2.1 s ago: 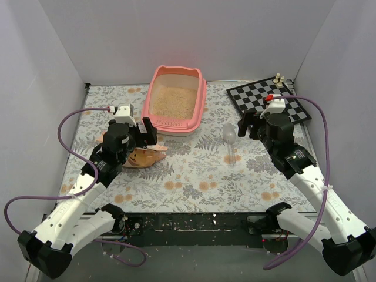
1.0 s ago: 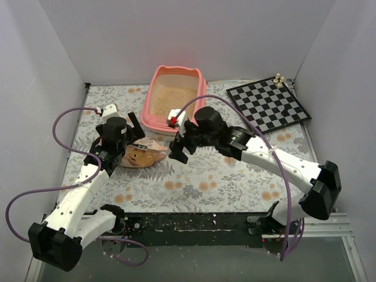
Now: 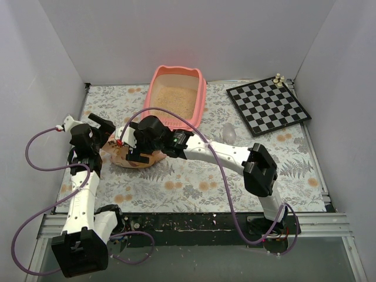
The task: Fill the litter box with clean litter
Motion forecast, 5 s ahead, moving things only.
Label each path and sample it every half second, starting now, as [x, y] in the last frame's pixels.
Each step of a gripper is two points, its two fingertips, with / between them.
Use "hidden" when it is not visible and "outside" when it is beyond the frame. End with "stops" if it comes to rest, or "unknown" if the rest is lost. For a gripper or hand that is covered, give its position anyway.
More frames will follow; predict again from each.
cream bag clip: hidden hidden hidden hidden [254, 159] [252, 170] [251, 171] [249, 170] [248, 170] [248, 170] hidden
robot's left gripper: [97, 138]/[110, 121] [98, 138]/[111, 121] [99, 137]/[111, 121] [104, 136]/[116, 121] [109, 134]/[121, 121] [111, 133]/[123, 121] [114, 133]/[128, 121] [96, 128]/[113, 113] [99, 143]/[117, 129] [99, 145]/[116, 131] [101, 146]/[119, 133]
robot's right gripper: [134, 156]/[136, 136] [137, 153]/[139, 139] [148, 144]/[148, 143] [192, 129]/[193, 127] [254, 153]/[255, 153] [252, 169]/[256, 171] [246, 153]/[257, 156] [204, 147]/[214, 142] [167, 149]/[173, 137] [142, 150]/[145, 138] [141, 151]/[141, 151]

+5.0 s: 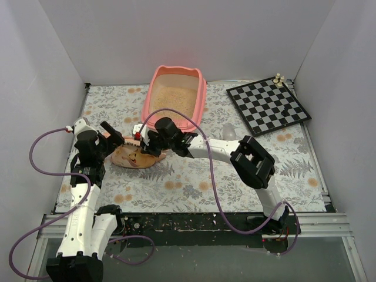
peach printed litter bag: [137, 153] [158, 160] [178, 169] [179, 168] [179, 168] [178, 165] [178, 161] [181, 163] stops
robot's left gripper: [101, 146]/[119, 133] [109, 144]/[126, 132] [140, 154]/[151, 144] [147, 159]/[155, 147] [155, 158]/[161, 145] [161, 147]/[162, 146] [162, 138]/[162, 138] [161, 146]/[161, 147] [161, 149]/[161, 149] stops
robot's right gripper: [142, 151]/[142, 151] [171, 159]/[171, 159] [189, 170]/[189, 170] [191, 172]/[193, 163] [193, 173]/[195, 165] [194, 173]/[195, 167] [193, 162]/[196, 153] [196, 153]/[203, 141] [196, 172]/[201, 155] [195, 164]/[198, 148] [188, 171]/[188, 155]

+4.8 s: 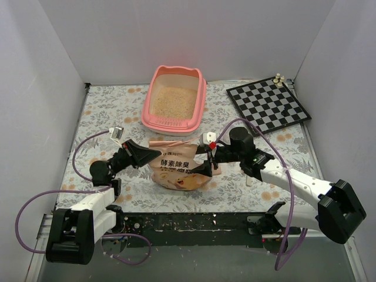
peach printed litter bag: [180, 165] [180, 165] [181, 165] [182, 166] [183, 167] [184, 170] [186, 168] [187, 160] [181, 158] stops
robot's left gripper: [161, 151]/[161, 151] [160, 151]/[160, 151] [153, 115]/[158, 125] [169, 115]/[174, 126] [190, 136]/[193, 151] [183, 153]/[188, 166] [185, 156]/[186, 158] [179, 129]/[180, 130] [165, 143]/[166, 144] [163, 150]/[164, 151] [165, 152]/[166, 153]
robot's right gripper: [190, 170]/[190, 154] [186, 165]/[186, 165] [191, 165]/[191, 165] [194, 170]/[194, 170] [195, 170]/[195, 170] [196, 171]/[196, 171] [196, 164]/[196, 164] [187, 146]/[187, 146] [183, 154]/[188, 148] [197, 142]/[197, 142] [193, 146]/[193, 146]

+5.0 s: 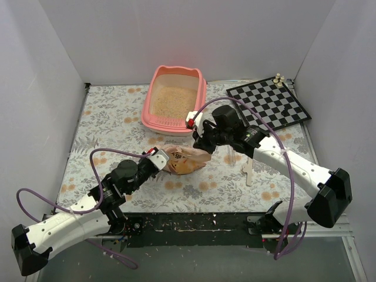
peach printed litter bag: [183, 159] [183, 160] [183, 160] [184, 159] [195, 161] [203, 166] [185, 163] [183, 163] [182, 161] stops
robot's left gripper: [165, 152]/[166, 153] [166, 150]/[167, 152] [170, 148]/[171, 149] [172, 142]/[173, 144] [178, 143]/[179, 144] [185, 145]/[185, 147] [172, 138]/[172, 140] [166, 141]/[168, 144] [166, 139]/[171, 145] [154, 131]/[170, 148] [153, 128]/[173, 147]
robot's right gripper: [193, 146]/[193, 146] [188, 160]/[188, 160] [179, 162]/[179, 162] [176, 154]/[186, 141] [185, 155]/[197, 141] [192, 157]/[205, 145] [173, 155]/[186, 145] [170, 156]/[183, 144] [212, 140]/[230, 133] [228, 152]/[243, 151] [224, 158]/[236, 157]

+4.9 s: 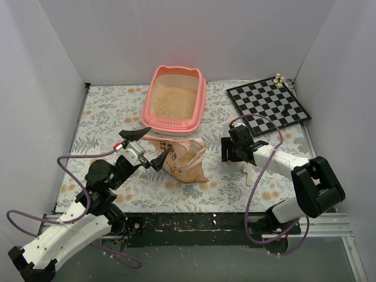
clear plastic scoop: [230, 142] [228, 141] [218, 105] [209, 126] [204, 149] [201, 156] [197, 161] [193, 165] [189, 162] [189, 151] [188, 130]
robot's left gripper: [151, 127]/[171, 147] [152, 128]/[172, 146] [162, 125]/[179, 148] [168, 121]/[182, 149] [165, 117]/[179, 147] [173, 121]/[184, 152] [178, 120]/[188, 151] [183, 148]/[183, 151] [176, 148]/[177, 152] [169, 146]/[170, 150] [169, 128]/[171, 130]
robot's right gripper: [223, 158]/[236, 157] [229, 156]/[233, 156] [225, 128]/[229, 126] [222, 155]/[224, 152] [226, 177]/[226, 174] [222, 179]/[222, 176] [216, 185]/[215, 183] [215, 187]/[215, 184] [213, 178]/[213, 172] [211, 144]/[220, 131] [211, 127]/[226, 114]

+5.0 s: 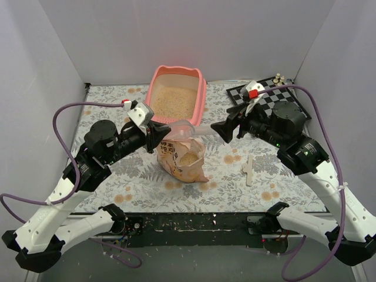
clear plastic scoop: [188, 130] [192, 129] [192, 121] [192, 116] [192, 115] [192, 115] [191, 112] [191, 113] stops
robot's left gripper: [169, 126]/[171, 129] [174, 132]/[176, 134] [171, 112]/[172, 113] [172, 113]/[173, 114] [172, 112]/[173, 113] [172, 113]/[173, 114] [172, 110]/[173, 111] [172, 111]/[173, 112] stops
robot's right gripper: [211, 124]/[226, 110] [209, 112]/[218, 96] [228, 112]/[235, 101] [228, 114]/[230, 103] [215, 121]/[215, 110] [209, 117]/[210, 109] [206, 118]/[207, 111] [206, 117]/[207, 111] [206, 116]/[206, 113] [205, 119]/[205, 116] [204, 120]/[205, 118]

